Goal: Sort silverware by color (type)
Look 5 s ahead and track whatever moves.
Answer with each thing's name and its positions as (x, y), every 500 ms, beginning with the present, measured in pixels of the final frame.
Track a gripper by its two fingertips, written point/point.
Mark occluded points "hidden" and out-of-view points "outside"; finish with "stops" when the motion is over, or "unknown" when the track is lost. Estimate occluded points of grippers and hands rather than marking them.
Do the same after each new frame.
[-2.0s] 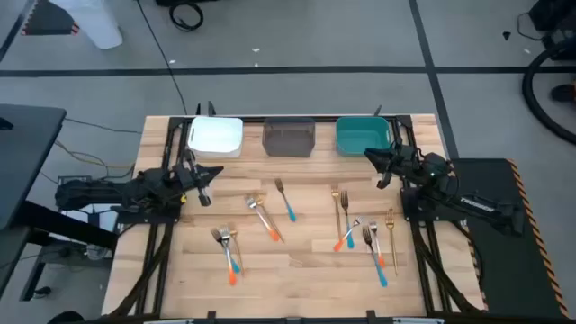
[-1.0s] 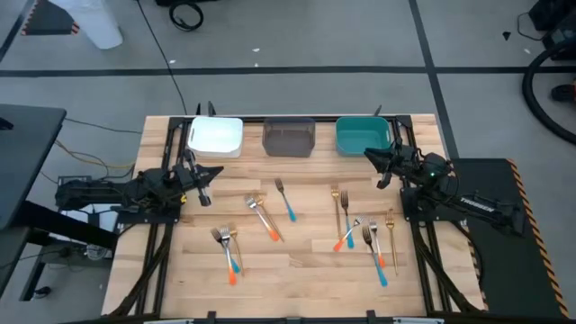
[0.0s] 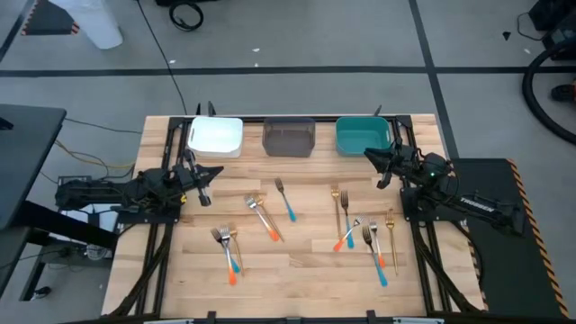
robot's left gripper: (224, 168)/(224, 168) (222, 165)/(222, 165) (216, 161)/(216, 161) (223, 161)/(223, 162) (232, 157)/(234, 162) (231, 149)/(234, 154) (232, 148)/(234, 154) (230, 146)/(233, 152) (228, 142)/(231, 148) stops
robot's right gripper: (364, 151)/(365, 149) (364, 151)/(365, 149) (366, 149)/(367, 147) (367, 154)/(367, 152) (356, 161)/(356, 159) (347, 167)/(348, 166) (346, 192)/(348, 190) (358, 230)/(361, 228) (382, 236)/(390, 232) (389, 243)/(396, 240) (392, 240)/(399, 238)

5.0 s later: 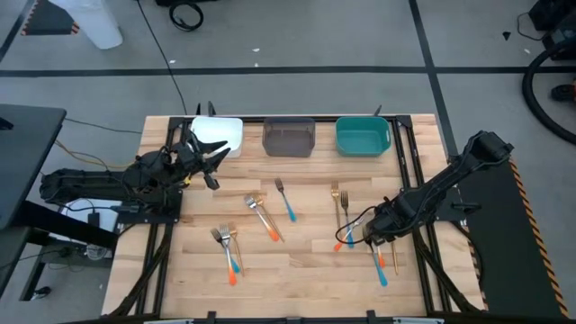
robot's right gripper: (392, 240)/(399, 238) (390, 237)/(391, 236) (382, 229)/(382, 229) (361, 204)/(361, 204) (340, 165)/(341, 164) (347, 144)/(347, 143) (357, 134)/(357, 133) (361, 133)/(361, 132) (360, 136)/(359, 136) (358, 136)/(357, 135) (353, 140)/(352, 139)

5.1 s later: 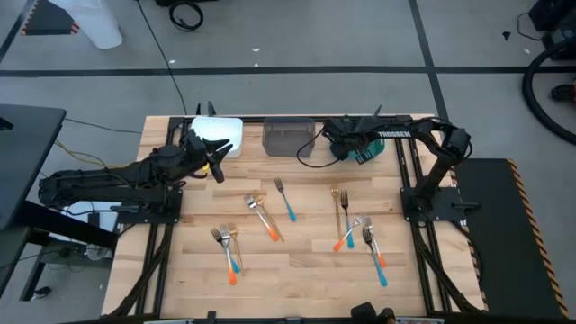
robot's left gripper: (230, 140)/(233, 145) (230, 140)/(233, 145) (230, 140)/(233, 145) (230, 140)/(233, 145) (230, 140)/(233, 145) (235, 149)/(237, 154) (236, 151)/(238, 156) stops
robot's right gripper: (353, 140)/(352, 139) (351, 143)/(351, 143) (352, 143)/(349, 139) (360, 141)/(356, 134) (364, 132)/(358, 126) (355, 143)/(353, 135) (341, 152)/(343, 147) (333, 179)/(335, 174) (342, 194)/(344, 189) (336, 204)/(339, 200) (337, 207)/(340, 203)

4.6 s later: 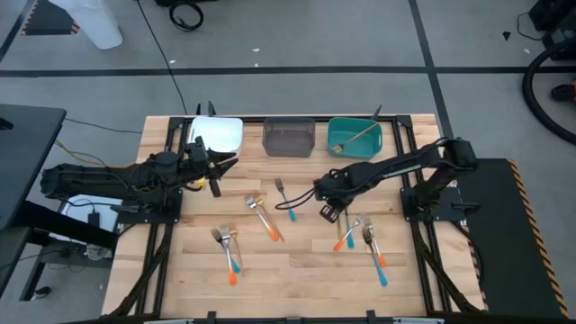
orange-handled fork: (348, 234) (348, 234) (351, 235) (356, 236) (362, 237) stops
robot's right gripper: (334, 206)/(337, 202) (337, 208)/(340, 204) (331, 211)/(333, 208) (330, 213)/(334, 208) (329, 211)/(331, 209) (316, 209)/(317, 208) (315, 184)/(315, 183) (336, 161)/(336, 160) (358, 137)/(358, 137) (360, 127)/(360, 126) (353, 131)/(352, 130)

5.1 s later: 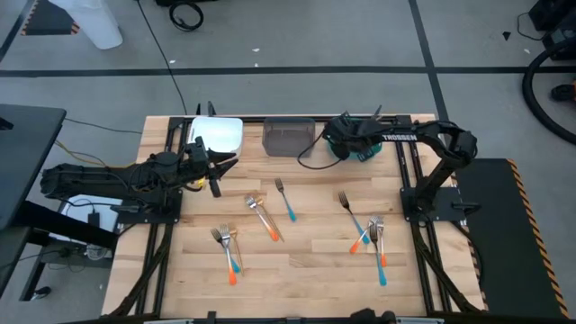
robot's left gripper: (236, 154)/(238, 159) (236, 154)/(238, 159) (236, 154)/(238, 159) (236, 154)/(238, 159) (236, 154)/(238, 159) (236, 152)/(238, 158) (242, 156)/(243, 162) (254, 151)/(256, 156) (255, 157)/(257, 161) (256, 170)/(258, 174) (257, 197)/(259, 202)
robot's right gripper: (353, 135)/(353, 134) (352, 141)/(351, 140) (352, 144)/(349, 140) (349, 138)/(346, 133) (339, 141)/(338, 135) (318, 155)/(320, 148) (311, 176)/(314, 169) (316, 185)/(318, 178) (312, 194)/(313, 188) stops

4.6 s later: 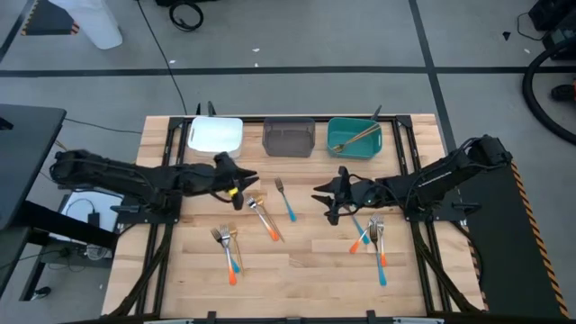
robot's left gripper: (258, 174)/(259, 179) (256, 202)/(257, 207) (256, 215)/(255, 220) (258, 212)/(254, 222) (263, 209)/(258, 217) (261, 209)/(255, 217) (262, 210)/(255, 217) (261, 209)/(256, 215) (260, 212)/(256, 215) (258, 212)/(257, 212) (257, 209)/(257, 209)
robot's right gripper: (312, 195)/(314, 189) (312, 192)/(314, 185) (309, 184)/(311, 177) stops

